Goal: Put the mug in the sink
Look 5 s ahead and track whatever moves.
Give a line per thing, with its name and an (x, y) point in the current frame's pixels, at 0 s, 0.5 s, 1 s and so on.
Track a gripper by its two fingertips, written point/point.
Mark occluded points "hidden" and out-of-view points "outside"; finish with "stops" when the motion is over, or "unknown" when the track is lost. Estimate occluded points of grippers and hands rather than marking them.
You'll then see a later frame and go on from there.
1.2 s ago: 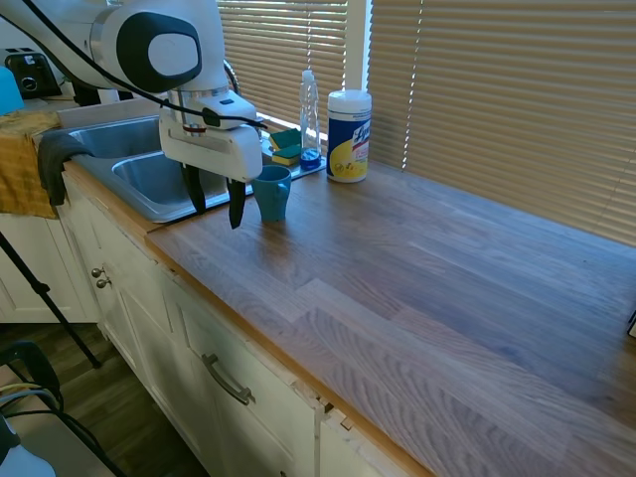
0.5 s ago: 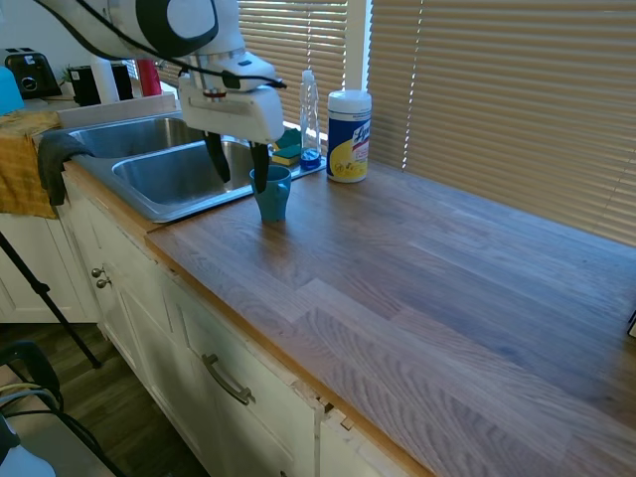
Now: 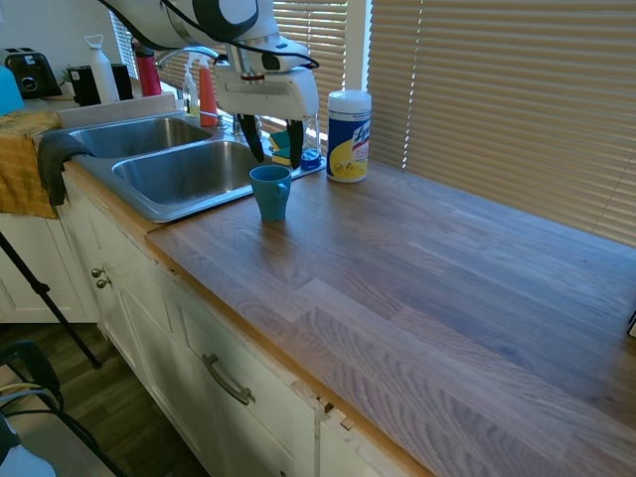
teal mug: (271, 193) (271, 193) (271, 193) (270, 192) (262, 189) (244, 180) (195, 153) (192, 161) (205, 183) (218, 202) (219, 205)
gripper: (297, 166)/(265, 160) (308, 191)/(277, 184) (306, 205)/(275, 199) (295, 207)/(278, 203) (285, 209)/(279, 207) (261, 194)/(261, 194) (210, 160)/(210, 160) (202, 172)/(202, 172) (218, 197)/(218, 197) (231, 214)/(230, 214) (233, 214)/(232, 214)

